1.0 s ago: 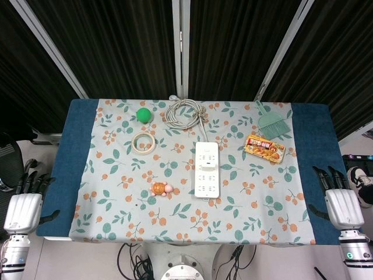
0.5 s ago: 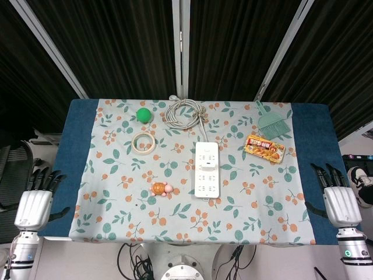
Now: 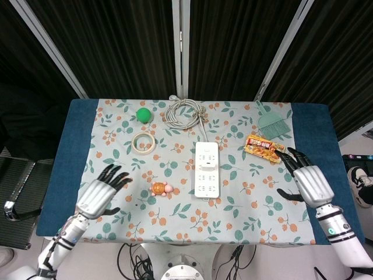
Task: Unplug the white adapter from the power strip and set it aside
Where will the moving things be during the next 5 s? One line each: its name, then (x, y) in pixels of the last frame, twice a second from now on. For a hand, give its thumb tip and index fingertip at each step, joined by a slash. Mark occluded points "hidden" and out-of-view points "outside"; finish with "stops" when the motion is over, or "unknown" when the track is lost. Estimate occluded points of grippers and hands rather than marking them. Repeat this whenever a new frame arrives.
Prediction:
white adapter: (208, 166) (208, 166) (208, 166) (208, 166) (208, 166) (209, 166) (210, 165) (212, 164) (212, 163) (221, 158) (238, 166)
left robot hand: (119, 209)/(132, 180) (167, 213)/(186, 193) (190, 213)/(212, 196) (192, 212)/(215, 195) (193, 212)/(215, 194) (194, 212)/(216, 194) (195, 212)/(216, 194) (196, 211)/(217, 193) (195, 209)/(215, 190) (191, 202)/(210, 181) (154, 182)/(165, 156)
right robot hand: (277, 190)/(274, 150) (240, 182)/(227, 148) (218, 177)/(202, 147) (212, 174)/(197, 152) (209, 172)/(199, 159) (209, 172)/(201, 162) (211, 171)/(204, 162) (212, 171)/(206, 162) (212, 169)/(206, 160) (221, 163)/(215, 153) (235, 176)/(228, 158)

